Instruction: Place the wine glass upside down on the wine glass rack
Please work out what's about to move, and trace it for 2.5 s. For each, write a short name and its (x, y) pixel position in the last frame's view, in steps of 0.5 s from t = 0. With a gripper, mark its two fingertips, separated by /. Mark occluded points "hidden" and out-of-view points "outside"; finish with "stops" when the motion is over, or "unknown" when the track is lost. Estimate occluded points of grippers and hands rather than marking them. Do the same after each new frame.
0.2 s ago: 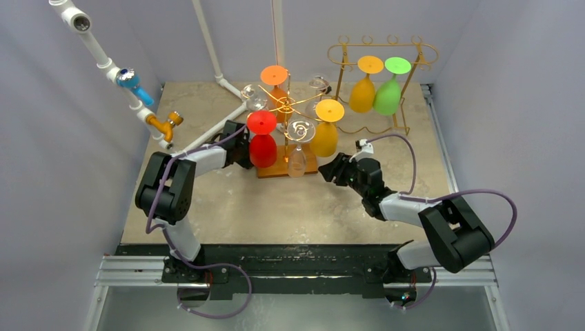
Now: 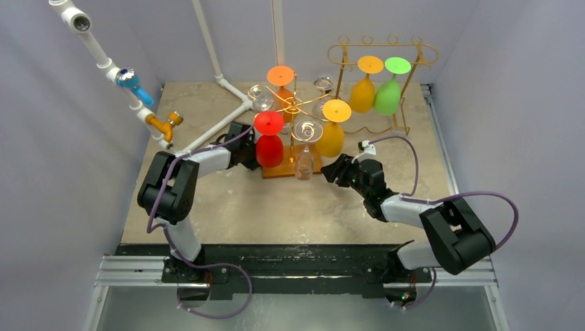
robot's left gripper: (257, 161)/(261, 165) (249, 164)/(261, 174) (225, 169)/(244, 182) (207, 166)/(230, 173) (201, 160)/(226, 164) (199, 153)/(224, 156)
robot's right gripper: (322, 168)/(333, 170) (336, 162)/(348, 165) (345, 160)/(364, 165) (386, 143)/(409, 155) (388, 144)/(413, 154) (385, 137)/(410, 145)

